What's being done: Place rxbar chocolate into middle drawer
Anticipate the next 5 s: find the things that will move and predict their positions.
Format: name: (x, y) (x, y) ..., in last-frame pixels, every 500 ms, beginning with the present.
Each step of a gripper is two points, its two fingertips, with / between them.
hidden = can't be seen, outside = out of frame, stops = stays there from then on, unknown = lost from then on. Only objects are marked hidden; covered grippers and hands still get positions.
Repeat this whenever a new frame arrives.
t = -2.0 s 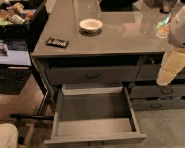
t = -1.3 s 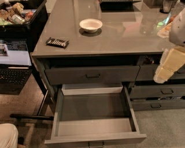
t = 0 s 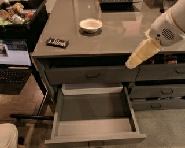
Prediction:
robot gripper with yellow fingers: (129, 66)/(146, 34) (110, 62)/(131, 36) (96, 54)/(120, 33) (89, 47)/(114, 30) (89, 47)/(114, 30) (85, 45)/(107, 28) (77, 44)/(94, 28) (68, 45)/(84, 30) (58, 47)/(73, 32) (53, 47)/(68, 33) (51, 48)/(65, 35)

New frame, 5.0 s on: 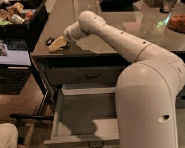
black chocolate RXBAR: (57, 43) (57, 43) (58, 43) (60, 44) (64, 45) (70, 46) (78, 51) (89, 66) (98, 84) (98, 90) (98, 98)
robot gripper with yellow fingers: (51, 48)/(65, 35) (52, 48)/(63, 37) (54, 46)/(60, 39) (57, 45)/(60, 40) (61, 47)/(64, 42) (68, 48)/(72, 43) (77, 53)/(82, 46) (89, 69)/(91, 61) (99, 87)/(100, 79) (98, 94)/(100, 86) (98, 101)/(100, 95)

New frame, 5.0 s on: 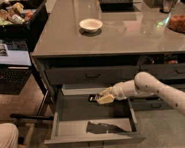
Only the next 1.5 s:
black chocolate RXBAR: (98, 98) (96, 110) (93, 115) (91, 116)
robot gripper with yellow fingers: (98, 101)/(100, 95) (95, 113)/(98, 106) (92, 117)/(96, 111) (90, 119)/(94, 113)

